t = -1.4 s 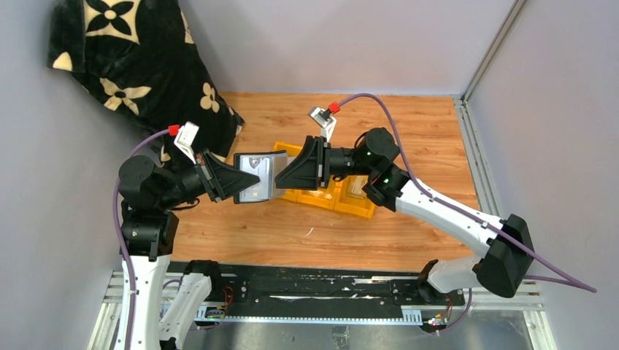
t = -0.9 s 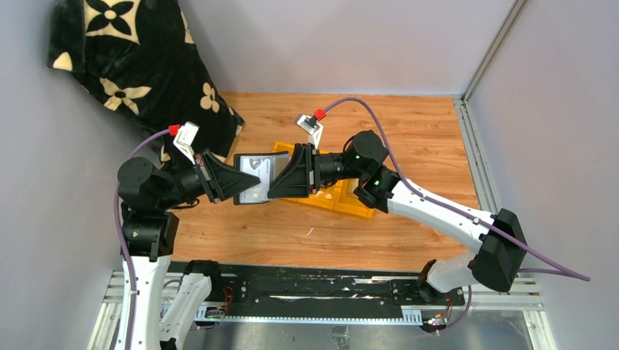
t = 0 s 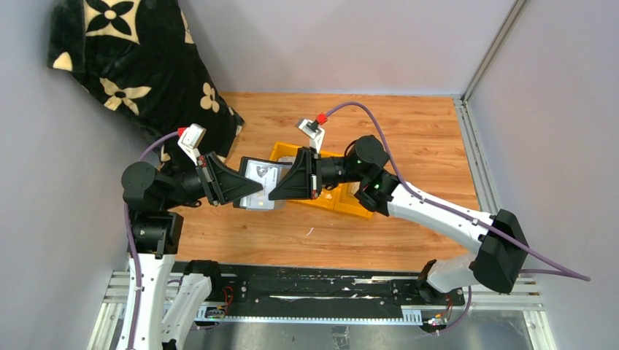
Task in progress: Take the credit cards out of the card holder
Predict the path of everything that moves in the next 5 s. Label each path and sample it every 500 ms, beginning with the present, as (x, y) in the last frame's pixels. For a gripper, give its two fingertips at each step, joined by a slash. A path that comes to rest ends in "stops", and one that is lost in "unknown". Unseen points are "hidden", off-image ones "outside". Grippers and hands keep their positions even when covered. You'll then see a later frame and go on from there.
black card holder with clear sleeves: (263, 184) (261, 183) (260, 182) (258, 181) (251, 174) (246, 180) (248, 184) (250, 186) (258, 193) (260, 201) (262, 206)
silver credit card: (262, 185) (266, 185) (271, 185) (277, 185) (300, 171) (296, 163) (290, 167) (289, 170) (288, 169) hidden hidden
gold credit card: hidden hidden hidden hidden (268, 176) (260, 181) (263, 185) (264, 188) (273, 197) (275, 206) (278, 215)
robot's left gripper: (262, 185)/(262, 185) (261, 185)/(261, 185) (260, 185)/(260, 185) (259, 182)/(259, 182) (250, 173)/(251, 174) (246, 182)/(247, 182) (247, 184)/(248, 185) (249, 187)/(249, 187) (254, 194)/(255, 195) (257, 204)/(258, 205) (257, 209)/(257, 209)
robot's right gripper: (268, 196)/(268, 196) (274, 199)/(273, 198) (275, 189)/(274, 188) (285, 185)/(285, 185) (312, 170)/(312, 170) (298, 159)/(298, 159) (288, 166)/(288, 166) (286, 161)/(296, 163) (286, 155)/(298, 148) (283, 197)/(278, 170) (263, 209)/(261, 203)

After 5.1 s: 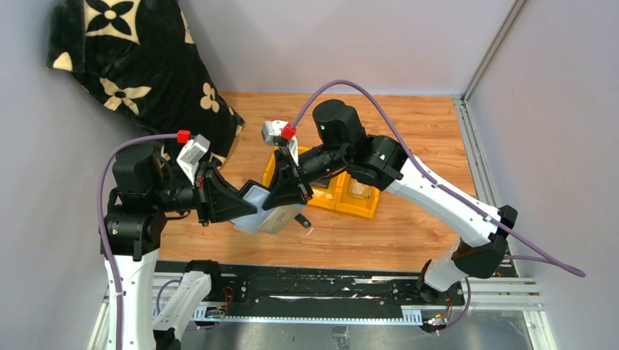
black card holder with clear sleeves: (264, 207) (264, 201) (264, 195) (265, 199) (266, 189) (265, 179) (260, 176) (256, 179) (256, 190) (260, 196) (265, 198)
gold credit card: (280, 217) (277, 214) (275, 212) (271, 214) (268, 206) (262, 198) (254, 194) (248, 190) (243, 199) (244, 203) (248, 202)
robot's left gripper: (257, 209)/(257, 209) (253, 200)/(256, 223) (250, 197)/(253, 203) (253, 205)/(253, 205) (248, 195)/(258, 220) (245, 188)/(257, 211) (248, 188)/(252, 196) (244, 187)/(245, 188) (242, 201)/(242, 202) (239, 199)/(247, 211) (239, 199)/(254, 227)
robot's right gripper: (262, 207)/(262, 206) (274, 188)/(274, 188) (269, 188)/(269, 188) (264, 201)/(264, 192) (268, 197)/(268, 197) (270, 177)/(270, 177) (263, 177)/(263, 177) (267, 182)/(271, 174) (254, 185)/(259, 175) (259, 191)/(259, 191) (271, 189)/(271, 189)

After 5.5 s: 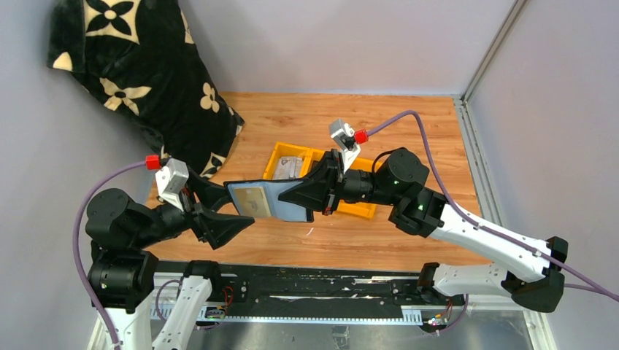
robot's left gripper: (242, 193)/(254, 218) (245, 190)/(254, 214) (251, 207)/(252, 211) (251, 203)/(251, 203) (252, 190)/(252, 191) (255, 196)/(256, 197) (257, 195)/(257, 196) (259, 194)/(260, 197) (260, 194)/(260, 195) (257, 187)/(258, 188) (260, 191)/(260, 193)
robot's right gripper: (278, 194)/(278, 194) (280, 202)/(280, 202) (277, 197)/(277, 197) (290, 176)/(295, 162) (282, 186)/(283, 173) (271, 198)/(270, 190) (265, 195)/(265, 193) (264, 196)/(264, 196) (268, 200)/(267, 198) (262, 191)/(262, 191) (273, 195)/(273, 195)

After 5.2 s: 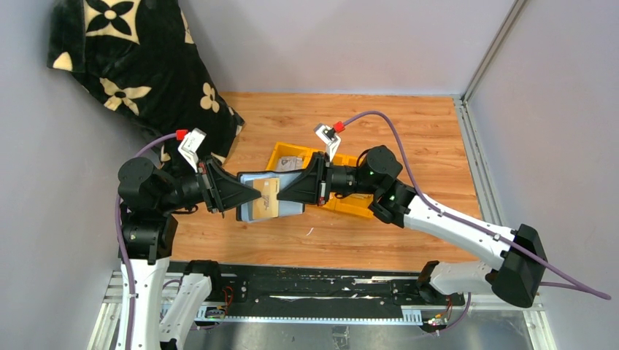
gold credit card: (265, 198) (271, 195) (276, 192) (291, 186) (354, 172) (362, 184) (359, 185) (361, 188) (361, 188) (361, 188) hidden
robot's right gripper: (277, 195)/(277, 195) (275, 198)/(275, 195) (270, 195)/(270, 195) (293, 185)/(293, 185) (358, 174)/(358, 174) (361, 181)/(361, 181) (366, 182)/(368, 183) (347, 153)/(367, 156) (308, 184)/(309, 169) (275, 212)/(275, 197) (273, 192)/(273, 192)

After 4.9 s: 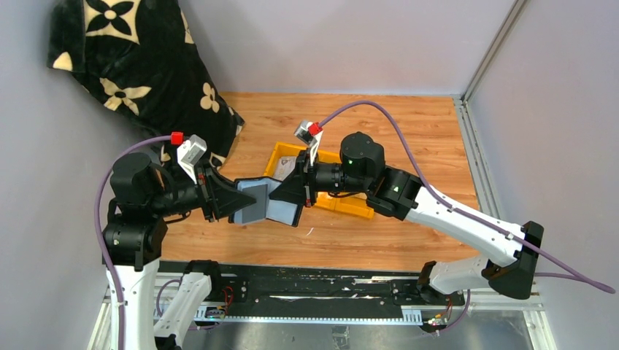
black card holder with clear sleeves: (268, 201) (275, 201) (277, 203) (277, 204) (277, 206) (277, 208) (277, 210) (277, 213) (275, 212) (272, 209) (269, 208)
robot's left gripper: (254, 196)/(256, 199) (254, 197)/(257, 205) (254, 200)/(256, 205) (254, 205)/(256, 211) (255, 208)/(256, 213) (254, 211)/(255, 215) (254, 213)/(254, 215) (253, 219)/(253, 221) (250, 210)/(250, 211) (250, 206)/(255, 226) (253, 209)/(255, 219)
robot's right gripper: (270, 194)/(270, 194) (279, 193)/(279, 193) (278, 195)/(278, 195) (278, 196)/(278, 196) (279, 198)/(279, 198) (279, 199)/(279, 199) (279, 200)/(279, 200) (279, 203)/(279, 203) (278, 203)/(278, 203) (275, 203)/(275, 203) (273, 207)/(273, 207)

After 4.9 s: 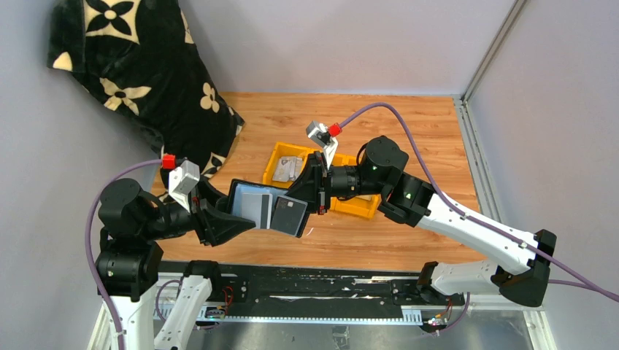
black card holder with clear sleeves: (269, 208) (269, 208) (268, 206) (268, 205) (268, 206) (267, 207) (268, 202) (265, 191) (261, 184) stops
black credit card: (287, 216) (287, 215) (287, 212) (288, 210) (287, 210) (285, 212) (284, 208) (282, 193) (281, 183) stops
robot's left gripper: (252, 209)/(255, 222) (255, 214)/(255, 216) (254, 214)/(254, 214) (254, 216)/(254, 216) (255, 217)/(255, 218) (256, 209)/(257, 220) (257, 212)/(258, 213) (257, 197)/(257, 198) (257, 194)/(257, 194) (257, 195)/(257, 195) (258, 196)/(260, 202)
robot's right gripper: (274, 205)/(274, 205) (274, 207)/(274, 206) (302, 195)/(305, 178) (295, 194)/(294, 172) (272, 205)/(269, 191) (267, 205)/(267, 205) (268, 209)/(266, 198) (300, 179)/(303, 167) (269, 198)/(269, 191) (261, 196)/(261, 194) (262, 196)/(262, 196)

